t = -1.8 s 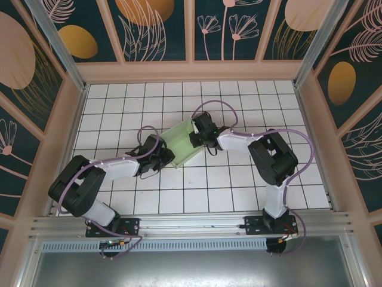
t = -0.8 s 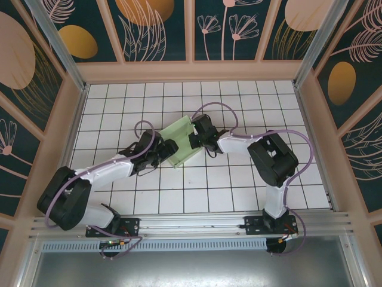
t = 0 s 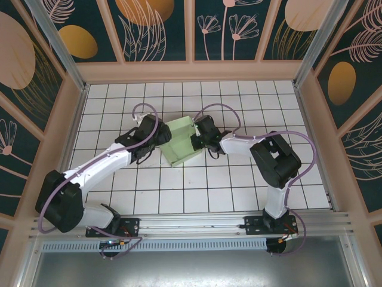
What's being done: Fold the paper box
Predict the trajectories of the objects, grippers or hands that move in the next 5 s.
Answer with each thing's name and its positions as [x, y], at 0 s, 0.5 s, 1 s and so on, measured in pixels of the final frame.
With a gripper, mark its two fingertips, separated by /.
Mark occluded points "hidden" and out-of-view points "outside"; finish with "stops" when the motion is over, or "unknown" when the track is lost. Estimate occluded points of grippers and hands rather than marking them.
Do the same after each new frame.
light green paper box: [180, 141] [181, 138] [181, 136] [184, 135] [183, 134] [187, 132] [192, 130] [195, 129] stops
robot's left gripper: [148, 137]/[164, 131] [142, 128]/[159, 123] [141, 127]/[158, 122] [142, 127]/[159, 123] [145, 127]/[161, 123] [137, 129]/[155, 119] [160, 155]/[170, 148] [176, 143]/[181, 140] [178, 145]/[180, 144] stops
robot's right gripper: [195, 139]/[196, 139] [196, 142]/[200, 140] [200, 145]/[206, 142] [204, 140]/[210, 138] [204, 143]/[206, 142] [211, 139]/[211, 139] [212, 141]/[212, 141] [211, 143]/[212, 143] [210, 143]/[211, 143] [206, 137]/[215, 137] [210, 135]/[216, 135]

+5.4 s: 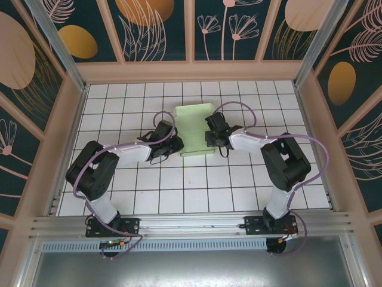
light green paper box: [195, 129] [195, 129] [195, 129] [198, 129] [199, 128] [199, 128] [198, 127] [196, 125] [193, 125] [189, 125] [185, 126]
robot's left gripper: [178, 146]/[181, 145] [177, 145]/[181, 143] [173, 144]/[178, 142] [177, 142]/[180, 141] [178, 142]/[182, 141] [176, 141]/[180, 140] [180, 143]/[183, 142] [181, 142]/[183, 141] [174, 140]/[174, 140] [169, 141]/[171, 141] [169, 144]/[170, 144]
robot's right gripper: [212, 139]/[214, 138] [208, 137]/[217, 137] [224, 134]/[232, 136] [219, 137]/[226, 139] [217, 140]/[224, 141] stops

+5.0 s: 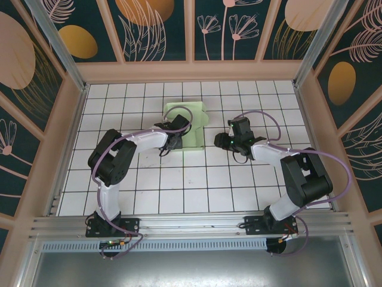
robot's left gripper: [169, 144]/[170, 144] [166, 142]/[171, 142] [164, 140]/[173, 139] [154, 130]/[173, 127] [150, 135]/[170, 132] [150, 135]/[170, 132] [150, 135]/[169, 132] [149, 134]/[169, 132] [148, 133]/[168, 130] [145, 132]/[165, 129] [144, 135]/[164, 132]
robot's right gripper: [217, 140]/[224, 142] [216, 141]/[223, 142] [213, 142]/[221, 143] [203, 134]/[209, 134] [202, 135]/[206, 136] [203, 135]/[205, 135] [205, 137]/[206, 137] [206, 136]/[207, 136] [200, 132]/[211, 130] [207, 125]/[215, 124] [206, 130]/[208, 130]

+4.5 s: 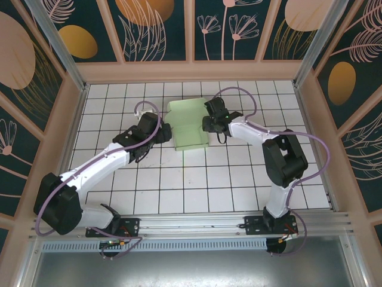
robot's left gripper: [145, 132]/[165, 129] [144, 135]/[164, 132] [144, 137]/[164, 134] [143, 137]/[163, 134] [143, 137]/[163, 134] [143, 137]/[163, 134] [142, 137]/[162, 134] [142, 137]/[162, 134] [143, 137]/[163, 134] [146, 132]/[164, 127] [145, 99]/[164, 98]
robot's right gripper: [207, 124]/[215, 124] [206, 130]/[208, 130] [203, 128]/[205, 128] [202, 127]/[206, 127] [202, 129]/[207, 128] [205, 135]/[206, 135] [206, 133]/[206, 133] [205, 134]/[208, 133] [203, 131]/[214, 129] [221, 122]/[230, 123] [223, 117]/[232, 117]

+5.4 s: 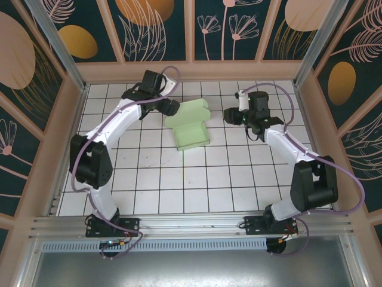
light green paper box: [189, 124] [189, 123] [189, 123] [190, 124] [192, 127] [193, 130] stops
robot's left gripper: [159, 97]/[174, 106] [162, 110]/[170, 117] [164, 114]/[166, 116] [166, 117]/[166, 117] [168, 117]/[168, 117] [170, 120]/[170, 120] [166, 117]/[173, 122] [167, 109]/[173, 118] [171, 116]/[173, 121] [174, 117]/[174, 118] [174, 119]/[174, 119]
robot's right gripper: [226, 113]/[235, 111] [227, 118]/[236, 117] [227, 119]/[236, 117] [227, 118]/[236, 116] [222, 114]/[231, 111] [217, 114]/[226, 108] [217, 113]/[227, 107] [220, 114]/[230, 108] [221, 114]/[230, 109] [221, 115]/[231, 109] [213, 120]/[223, 113]

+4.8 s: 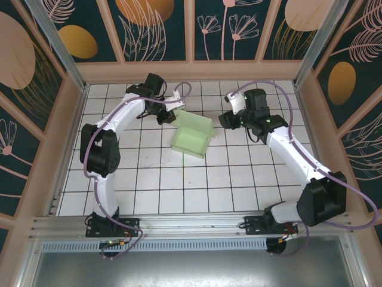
light green paper box: [193, 133] [193, 133] [193, 132] [193, 131] [193, 130] [195, 125] [196, 121] [200, 120] [200, 121] [200, 123] [198, 125]
robot's left gripper: [174, 119]/[174, 119] [174, 120]/[174, 120] [174, 119]/[174, 119] [174, 119]/[174, 119] [174, 119]/[174, 119] [175, 118]/[175, 118] [176, 112]/[176, 112] [181, 110]/[181, 110] [184, 110]/[184, 110] [185, 113]/[185, 113] [183, 121]/[183, 121]
robot's right gripper: [221, 117]/[231, 111] [210, 124]/[217, 119] [214, 129]/[217, 127] [215, 128]/[215, 128] [214, 128]/[215, 127] [216, 121]/[216, 121] [214, 115]/[214, 115] [215, 113]/[215, 113] [216, 116]/[216, 116] [216, 120]/[216, 120] [214, 126]/[214, 126]

